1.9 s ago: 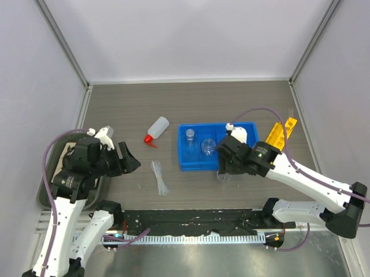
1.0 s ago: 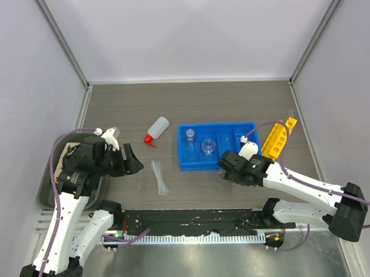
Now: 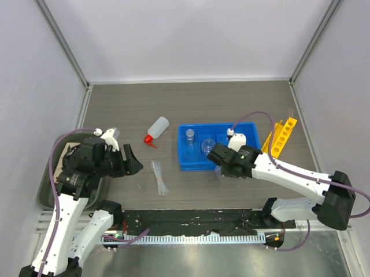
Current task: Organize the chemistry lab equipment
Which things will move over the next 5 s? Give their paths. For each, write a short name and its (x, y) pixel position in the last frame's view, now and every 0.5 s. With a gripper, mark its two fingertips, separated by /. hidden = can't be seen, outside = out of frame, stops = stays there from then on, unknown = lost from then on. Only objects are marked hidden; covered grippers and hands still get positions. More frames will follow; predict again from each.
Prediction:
clear glass beaker: (221, 173) (211, 164) (201, 156) (192, 150) (190, 153) (190, 149) (190, 152) stops
robot's left gripper: (128, 168)/(142, 166) (128, 168)/(142, 166) (128, 168)/(142, 167) (127, 168)/(142, 166) (127, 168)/(141, 166) (126, 168)/(141, 166) (126, 167)/(141, 166) (126, 167)/(141, 165) (125, 167)/(140, 166) (132, 168)/(144, 165) (148, 177)/(160, 174)
robot's right gripper: (229, 171)/(230, 171) (206, 144)/(206, 144) (198, 140)/(198, 140) (196, 145)/(196, 144) (191, 148)/(192, 148) (192, 143)/(192, 142) (193, 149)/(194, 147) (193, 151)/(196, 146) (184, 130)/(188, 124) (165, 133)/(170, 125) (193, 121)/(202, 114)

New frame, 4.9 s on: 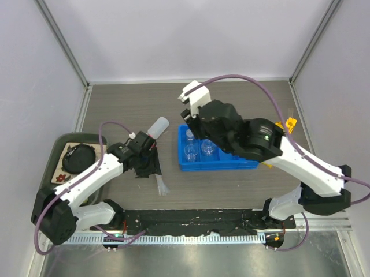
bundle of plastic pipettes: (160, 178) (160, 178) (161, 178) (162, 175) (182, 156) (209, 142) (228, 142) (227, 142) (227, 141) (226, 144) (225, 145)
robot's left gripper: (148, 175)/(160, 172) (151, 178)/(164, 173) (159, 177)/(162, 176) (160, 170)/(163, 170) (178, 152)/(182, 152) (210, 137)/(213, 138) (230, 139)/(233, 139) (225, 140)/(227, 140) (226, 139)/(230, 138) (223, 142)/(232, 141) (222, 131)/(232, 130)
robot's right gripper: (189, 120)/(198, 114) (201, 137)/(209, 130) (206, 140)/(214, 133) (215, 138)/(227, 131) (231, 130)/(248, 127) (246, 142)/(261, 142) (255, 145)/(269, 146) (251, 147)/(265, 148) (249, 148)/(262, 149) (248, 148)/(261, 149) (243, 146)/(256, 147)

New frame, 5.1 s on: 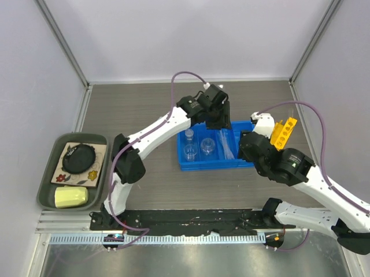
wash bottle with red cap: hidden (157, 130) (157, 130) (157, 130) (157, 130) (157, 130) (157, 130) (158, 131) (157, 132) (158, 118) (196, 112)
robot's left gripper: (220, 128)/(230, 127) (175, 122)/(187, 120) (144, 128)/(159, 128) (139, 134)/(156, 138) (141, 135)/(158, 140) (142, 140)/(157, 144) (143, 143)/(156, 145) (145, 143)/(155, 145) (144, 145)/(153, 146) (143, 136)/(153, 137) (178, 129)/(187, 128)
robot's right gripper: (241, 146)/(253, 146) (221, 145)/(232, 144) (202, 153)/(213, 150) (203, 153)/(215, 149) (204, 156)/(216, 152) (206, 157)/(218, 154) (207, 157)/(219, 154) (207, 158)/(219, 155) (204, 162)/(215, 158) (205, 163)/(216, 159) (223, 150)/(236, 148)

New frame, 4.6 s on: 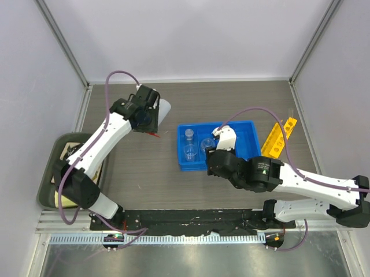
wash bottle with red cap: (158, 115) (206, 111) (245, 109) (249, 113) (253, 122) (250, 131) (249, 137) (248, 140) (249, 142) (246, 145) (246, 144)
robot's left gripper: (145, 131)/(154, 132) (196, 129)/(204, 127) (242, 129)/(248, 125) (250, 132)/(254, 128) (258, 142)/(261, 136) (256, 149)/(257, 143) (255, 154)/(256, 147) (254, 156)/(256, 149) (255, 156)/(257, 146) (258, 154)/(259, 143) (245, 148)/(247, 138)
robot's right gripper: (207, 161)/(219, 157) (226, 148)/(239, 146) (237, 145)/(250, 144) (242, 143)/(256, 142) (244, 143)/(258, 142) (247, 144)/(260, 143) (247, 145)/(260, 145) (247, 146)/(261, 145) (247, 147)/(261, 146) (247, 147)/(260, 146) (242, 147)/(255, 146)

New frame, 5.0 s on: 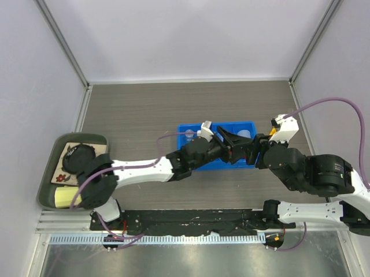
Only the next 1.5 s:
robot's left gripper: (248, 148)/(251, 138) (197, 141)/(205, 133) (157, 140)/(177, 137) (137, 136)/(159, 134)
robot's right gripper: (242, 147)/(256, 146) (224, 145)/(239, 143) (205, 140)/(228, 138) (225, 125)/(246, 128)

